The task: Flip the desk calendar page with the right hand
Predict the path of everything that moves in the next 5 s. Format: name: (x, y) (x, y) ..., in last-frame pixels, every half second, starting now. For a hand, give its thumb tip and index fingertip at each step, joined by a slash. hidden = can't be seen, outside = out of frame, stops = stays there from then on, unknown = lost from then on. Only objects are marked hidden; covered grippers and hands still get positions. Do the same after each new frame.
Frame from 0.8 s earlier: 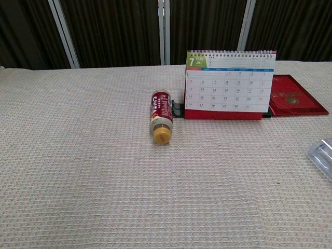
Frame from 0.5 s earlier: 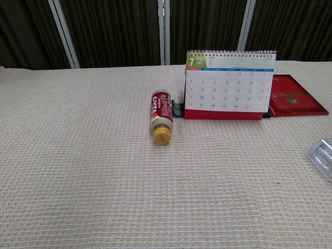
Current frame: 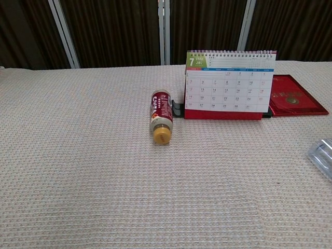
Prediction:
spiral desk calendar: (229, 85) (229, 85) (229, 85) (229, 85) (229, 85) (229, 85) (224, 83) (218, 80) (218, 78) (219, 77) (219, 81)
drink bottle with yellow cap: (161, 116) (161, 116) (161, 116) (161, 116) (161, 116) (161, 116) (158, 116) (153, 116) stops
long black plastic holder: (222, 110) (222, 110) (222, 110) (222, 110) (222, 110) (222, 110) (218, 109) (213, 108) stops
right robot hand: outside (296, 74)/(313, 104) (257, 102)/(264, 108) (246, 107)/(255, 103) (248, 110)/(257, 105) (246, 105)/(252, 100) (233, 99)/(239, 94) (214, 79)/(224, 74) (219, 29)/(228, 26) (229, 1)/(238, 2) (232, 4)/(240, 14)

